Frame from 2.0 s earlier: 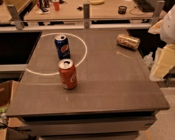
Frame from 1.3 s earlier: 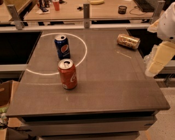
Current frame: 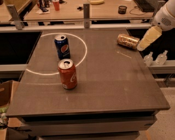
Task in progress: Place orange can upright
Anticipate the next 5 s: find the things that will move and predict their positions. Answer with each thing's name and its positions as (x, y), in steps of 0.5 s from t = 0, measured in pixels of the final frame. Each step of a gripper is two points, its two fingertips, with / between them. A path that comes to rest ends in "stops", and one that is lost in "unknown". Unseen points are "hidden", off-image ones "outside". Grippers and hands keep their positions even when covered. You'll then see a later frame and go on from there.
robot gripper: (139, 49)/(140, 43) (136, 45)/(138, 39) (132, 44)/(135, 37) (129, 45)/(132, 38) (127, 45)/(130, 37) (125, 47)/(129, 38) (124, 50)/(128, 40) (123, 51)/(127, 41) (123, 50)/(127, 41) (123, 48)/(126, 41) (122, 46)/(125, 39)

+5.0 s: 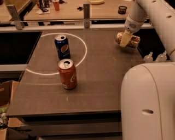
orange can: (128, 40) (129, 37) (128, 39) (123, 44) (124, 43) (124, 45) (124, 48) (125, 55) (124, 60) (124, 64) (123, 65)
robot gripper: (122, 46)/(125, 39) (122, 42)/(125, 36) (120, 44)/(124, 36) (115, 48)/(120, 39) (116, 48)/(121, 37) (116, 49)/(121, 39) (116, 51)/(121, 42) (116, 57)/(122, 48) (116, 61)/(122, 53) (116, 65)/(122, 57) (115, 66)/(121, 58)

